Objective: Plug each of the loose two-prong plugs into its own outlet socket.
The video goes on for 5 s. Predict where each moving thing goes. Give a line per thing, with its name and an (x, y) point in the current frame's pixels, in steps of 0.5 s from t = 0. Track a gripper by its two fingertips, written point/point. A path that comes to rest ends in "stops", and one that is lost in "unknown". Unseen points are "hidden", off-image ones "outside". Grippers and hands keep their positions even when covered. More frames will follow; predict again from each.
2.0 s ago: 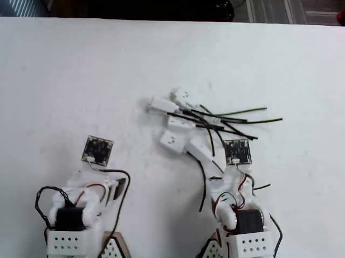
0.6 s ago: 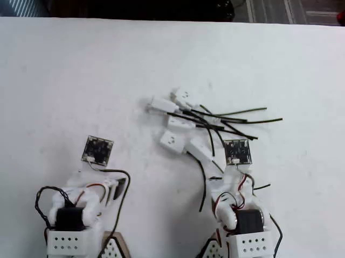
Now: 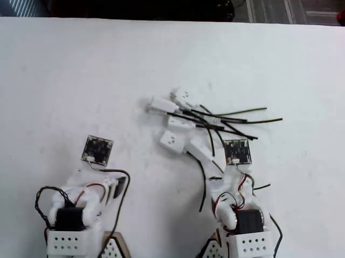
white outlet socket with black cord: (164, 105) (164, 105) (164, 105) (164, 105) (163, 104) (160, 103) (159, 101) (158, 100) stops
left gripper: (115, 180)/(122, 179) (112, 163)/(117, 161) (106, 164)/(110, 164) (103, 165)/(108, 166) stops
right gripper: (216, 178)/(222, 178) (224, 174)/(229, 173) (229, 156)/(234, 155) (222, 136)/(227, 134) (204, 125)/(211, 122) (193, 122)/(200, 118) (203, 115)/(211, 112) (219, 120)/(227, 116) (215, 120)/(228, 113) (215, 113)/(231, 103) (207, 121)/(216, 106)

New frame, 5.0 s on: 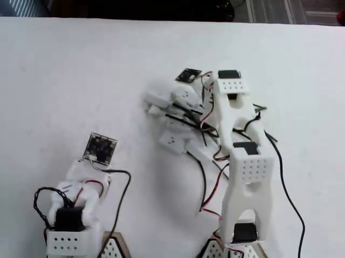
white two-prong plug with black cord: hidden hidden hidden (241, 132) (275, 134) hidden hidden (273, 148) (272, 150) (268, 151) (264, 156)
white two-prong plug with black cord: (181, 104) (182, 101) (187, 108) (229, 115) (267, 137) (258, 151) (259, 151) (259, 153) (259, 154) (257, 154) (252, 159)
white two-prong plug with black cord: (176, 111) (175, 112) (195, 123) (235, 129) (265, 145) (249, 168) (249, 170) (249, 170) (249, 170) (249, 170) (244, 172)
white outlet socket with black cord: (187, 97) (189, 97) (194, 101) stops
right gripper: (207, 121)/(216, 106) (205, 121)/(209, 111) (213, 129)/(217, 120) (247, 131)/(251, 121) (278, 137)/(287, 129) (262, 130)/(281, 122) (260, 119)/(278, 106) (277, 153)/(283, 134) (271, 162)/(275, 145) (268, 159)/(272, 145) (272, 161)/(275, 153)

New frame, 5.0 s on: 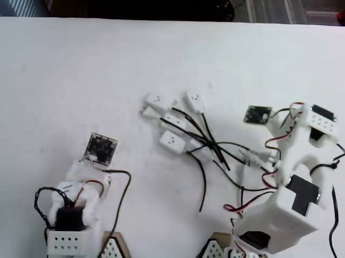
white two-prong plug with black cord: (264, 156) (271, 167) (271, 167) (271, 167) (271, 167) (272, 165) (276, 160) (244, 143) (209, 130) (177, 144) (150, 165)
left gripper: (103, 165)/(108, 167) (103, 165)/(108, 167) (103, 165)/(108, 167) (103, 165)/(108, 167) (103, 165)/(108, 167) (103, 165)/(108, 167) (103, 165)/(108, 167) (103, 165)/(108, 167) (102, 160)/(106, 162) (97, 136)/(101, 137) (113, 118)/(117, 119)
right gripper: (272, 161)/(275, 153) (282, 169)/(287, 154) (275, 169)/(279, 155) (267, 170)/(271, 156) (270, 172)/(274, 161) (272, 169)/(275, 162) (277, 164)/(280, 158) (243, 147)/(249, 141) (206, 132)/(213, 128) (172, 145)/(179, 139) (145, 166)/(153, 160)

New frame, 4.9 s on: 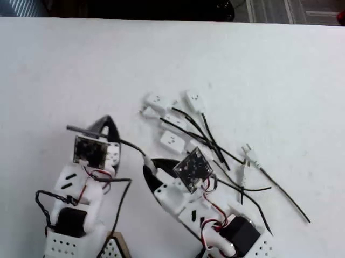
white two-prong plug with black cord: (150, 165) (151, 166) (154, 168) (173, 153) (198, 136) (224, 123) (232, 122) (238, 121) stops
white outlet socket with black cord: (172, 142) (172, 142) (172, 142) (172, 142) (172, 142) (172, 142) (172, 142) (173, 142) (175, 142) (173, 146) (151, 156)
left gripper: (106, 116)/(110, 116) (140, 128)/(143, 129) (149, 134)/(153, 135) (132, 129)/(136, 129) (120, 125)/(124, 125) (126, 128)/(131, 128) (143, 139)/(162, 141) (156, 143)/(178, 142) (164, 142)/(185, 141) (167, 145)/(183, 146) (145, 154)/(161, 159)
right gripper: (145, 166)/(153, 160) (146, 167)/(153, 160) (149, 170)/(156, 162) (168, 152)/(176, 146) (190, 132)/(200, 130) (213, 116)/(224, 117) (223, 113)/(233, 116) (229, 113)/(239, 114) stops

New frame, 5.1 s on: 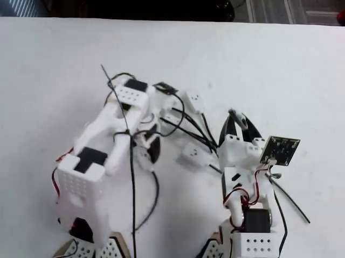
white outlet socket with black cord: (143, 158) (136, 157) (137, 160) (129, 161) (128, 149) (127, 150) hidden (121, 150) (133, 158) (137, 161) (135, 157)
left gripper: (138, 156)/(154, 162) (128, 152)/(144, 158) (130, 163)/(148, 169) (125, 159)/(139, 162) (125, 141)/(135, 152) (120, 139)/(136, 150) (125, 157)/(141, 171) (118, 147)/(130, 158) (129, 155)/(141, 166) (133, 160)/(144, 172) (126, 155)/(138, 168)

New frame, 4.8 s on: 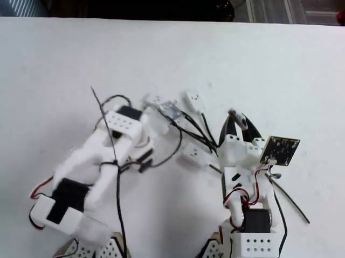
white two-prong plug with black cord: (240, 120) (240, 120) (239, 121) (237, 121) (237, 121) (237, 121) (203, 135) (173, 145) (157, 147) (156, 145) (157, 142)
white outlet socket with black cord: (135, 160) (135, 153) (134, 149) (132, 150) (137, 153) (144, 157) stops
left gripper: (130, 160)/(142, 173) (121, 147)/(132, 161) (116, 138)/(126, 154) (123, 142)/(132, 156) (132, 147)/(143, 159) (136, 150)/(153, 170) (108, 154)/(123, 163) (85, 158)/(98, 159) (85, 165)/(97, 167) stops
right gripper: (231, 112)/(242, 113) (231, 112)/(242, 113) (229, 113)/(240, 114) (227, 113)/(238, 114) (227, 113)/(238, 114) (227, 113)/(238, 114) (195, 130)/(204, 128) (164, 144)/(173, 139) (148, 150)/(156, 144) (147, 149)/(154, 143) (147, 144)/(155, 138)

